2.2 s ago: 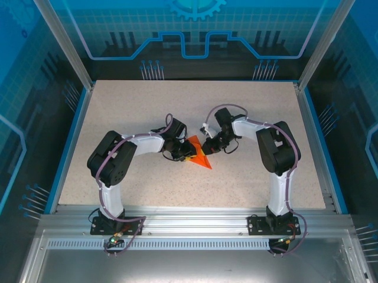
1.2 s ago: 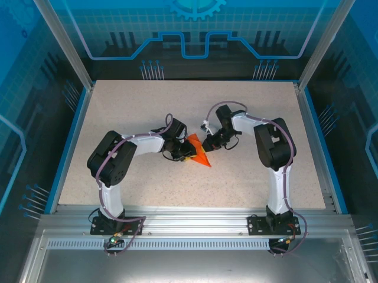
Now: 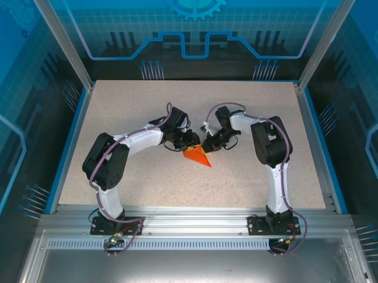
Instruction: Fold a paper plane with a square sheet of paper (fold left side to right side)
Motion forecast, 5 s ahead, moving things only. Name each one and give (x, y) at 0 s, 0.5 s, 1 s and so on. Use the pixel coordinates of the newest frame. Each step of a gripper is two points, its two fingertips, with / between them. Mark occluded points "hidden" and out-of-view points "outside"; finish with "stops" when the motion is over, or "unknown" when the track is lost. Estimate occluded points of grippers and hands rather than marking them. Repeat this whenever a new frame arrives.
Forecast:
robot's left gripper: (195, 147)/(199, 145) (196, 147)/(199, 145) (193, 148)/(197, 146) (193, 148)/(196, 146) (193, 148)/(196, 146) (193, 148)/(196, 146) (193, 148)/(196, 146) (193, 148)/(196, 146) (193, 148)/(196, 146) (193, 148)/(196, 146) (185, 142)/(188, 140)
robot's right gripper: (203, 153)/(203, 153) (202, 153)/(203, 153) (201, 153)/(204, 153) (202, 157)/(206, 156) (204, 161)/(205, 161) (206, 164)/(206, 164) (203, 155)/(206, 155) (199, 159)/(202, 159) (201, 162)/(205, 162) (203, 164)/(206, 164) (205, 164)/(206, 164)

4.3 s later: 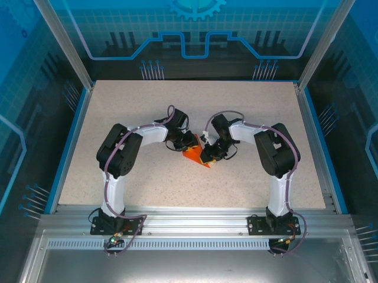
robot's left gripper: (193, 148)/(196, 146) (188, 145)/(191, 143) (177, 135)/(180, 133) (189, 137)/(193, 136) (195, 146)/(198, 145) stops
robot's right gripper: (202, 163)/(206, 163) (204, 164)/(206, 164) (205, 164)/(206, 164) (205, 164)/(206, 164) (205, 164)/(206, 164) (207, 164)/(208, 164) (197, 156)/(198, 157) (194, 155)/(195, 155) (197, 155)/(198, 155) (202, 159)/(203, 159) (209, 163)/(210, 163)

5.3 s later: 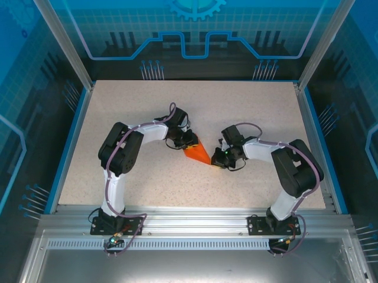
robot's left gripper: (193, 146)/(196, 145) (193, 145)/(196, 143) (205, 147)/(209, 146) (205, 157)/(209, 156) (198, 152)/(202, 151) (184, 142)/(188, 141) (175, 138)/(180, 136) (176, 143)/(184, 139) (186, 148)/(194, 143) (190, 146)/(196, 143) (194, 140)/(195, 139)
robot's right gripper: (213, 165)/(214, 165) (214, 166)/(215, 166) (214, 166)/(215, 166) (214, 166)/(215, 166) (214, 166)/(215, 166) (214, 166)/(215, 166) (214, 166)/(218, 167) (205, 151)/(215, 150) (206, 150)/(216, 149) (210, 147)/(220, 147) (219, 145)/(229, 150)

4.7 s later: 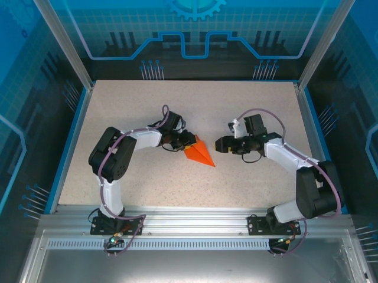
orange folded paper: (197, 150) (197, 137) (197, 119) (200, 121) (204, 122) hidden (202, 140) (203, 145) stops
robot's left gripper: (192, 145)/(195, 143) (194, 130)/(195, 130) (193, 112)/(194, 112) (197, 112)/(198, 112) (182, 120)/(191, 117) (146, 136)/(160, 133) (142, 140)/(157, 136) (145, 142)/(160, 138) (170, 151)/(181, 147) (190, 151)/(200, 147) (198, 145)/(204, 142)
robot's right gripper: (215, 147)/(224, 149) (220, 140)/(229, 145) (218, 131)/(220, 134) (207, 130)/(208, 131) (211, 132)/(211, 132) (218, 137)/(218, 137) (209, 144)/(209, 144) (204, 160)/(209, 149) (209, 146)/(227, 139) (223, 151)/(236, 153) (222, 150)/(233, 153)

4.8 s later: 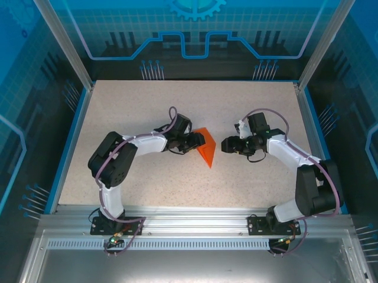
orange folded paper: (204, 146) (205, 148) (205, 151) (207, 152) (208, 152) (209, 153) (211, 154) (211, 155) stops
robot's left gripper: (195, 147)/(203, 143) (202, 144)/(203, 144) (199, 149)/(200, 149) (202, 149)/(202, 148) (203, 149)/(204, 148) (188, 145)/(195, 143) (201, 162)/(206, 161) (207, 161)/(211, 161) (207, 162)/(211, 162) (204, 160)/(211, 161) (208, 167)/(217, 172)
robot's right gripper: (222, 149)/(234, 151) (224, 147)/(233, 150) (218, 142)/(224, 145) (214, 143)/(218, 146) (213, 146)/(214, 147) (216, 145)/(216, 145) (218, 149)/(218, 149) (219, 150)/(219, 151) (219, 154)/(222, 156) (221, 159)/(221, 159) (220, 159)/(220, 159)

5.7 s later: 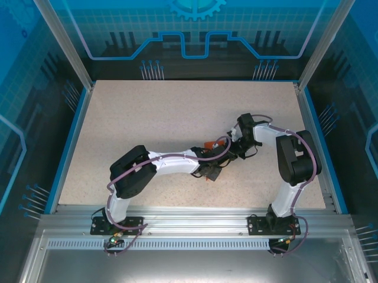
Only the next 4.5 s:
orange folded paper: (213, 157) (216, 156) (220, 155) (221, 156) (219, 156) (213, 154) (208, 153) stops
robot's left gripper: (207, 168)/(214, 173) (207, 169)/(213, 172) (211, 168)/(213, 170) (214, 171)/(217, 173) (212, 170)/(214, 171) (207, 169)/(208, 169) (206, 168)/(206, 168) (205, 168)/(206, 168) (202, 166)/(206, 166) (203, 158)/(208, 158)
robot's right gripper: (220, 158)/(220, 158) (220, 158)/(220, 158) (221, 155)/(225, 158) (232, 144)/(239, 149) (234, 146)/(241, 151) (226, 152)/(231, 154) (215, 157)/(218, 159) (210, 154)/(213, 155) stops

